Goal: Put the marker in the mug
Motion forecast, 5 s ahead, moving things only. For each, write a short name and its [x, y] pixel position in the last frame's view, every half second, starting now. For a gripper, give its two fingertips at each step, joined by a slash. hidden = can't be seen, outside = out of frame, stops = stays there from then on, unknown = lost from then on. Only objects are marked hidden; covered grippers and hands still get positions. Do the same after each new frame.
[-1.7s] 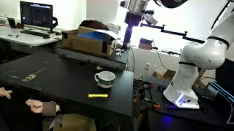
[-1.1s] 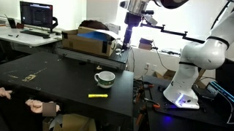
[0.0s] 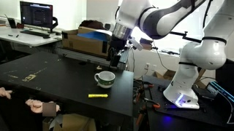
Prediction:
gripper: [107, 61]/[109, 70] [104, 71]/[107, 80] [99, 74]/[102, 83] [92, 66]/[94, 75] [89, 67]/[91, 76] [88, 72]/[91, 82] [91, 81]/[94, 91] [94, 87]/[97, 97] [94, 89]/[97, 99] [94, 90]/[95, 97] [93, 88]/[95, 97]

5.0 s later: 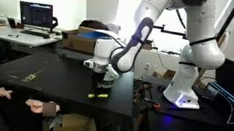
yellow marker: [98, 96] [98, 96] [98, 96] [98, 96] [97, 96] [96, 94] [95, 88] [94, 76] [99, 68] [111, 69] [119, 66]
gripper: [93, 88]/[95, 97] [93, 89]/[95, 97] [94, 90]/[96, 98] [95, 94]/[96, 99] [95, 96]/[95, 98] [93, 94]/[94, 96] [92, 88]/[93, 91] [89, 77]/[90, 79] [96, 65]/[96, 67] [109, 69]/[109, 71] [117, 67]/[117, 70]

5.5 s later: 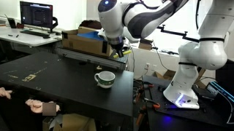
yellow marker: [122, 54] [116, 52] [113, 57] [113, 63] [110, 68] [107, 73] [106, 76] [107, 78] stops
gripper: [119, 55]/[120, 57] [113, 52]/[114, 53] [111, 59]/[113, 60] [111, 64]/[113, 66] [110, 70]/[111, 71] [108, 71]/[109, 72] [106, 70]/[110, 76] [105, 65]/[108, 74] [103, 54]/[104, 64] [96, 49]/[96, 59] [92, 54]/[89, 63]

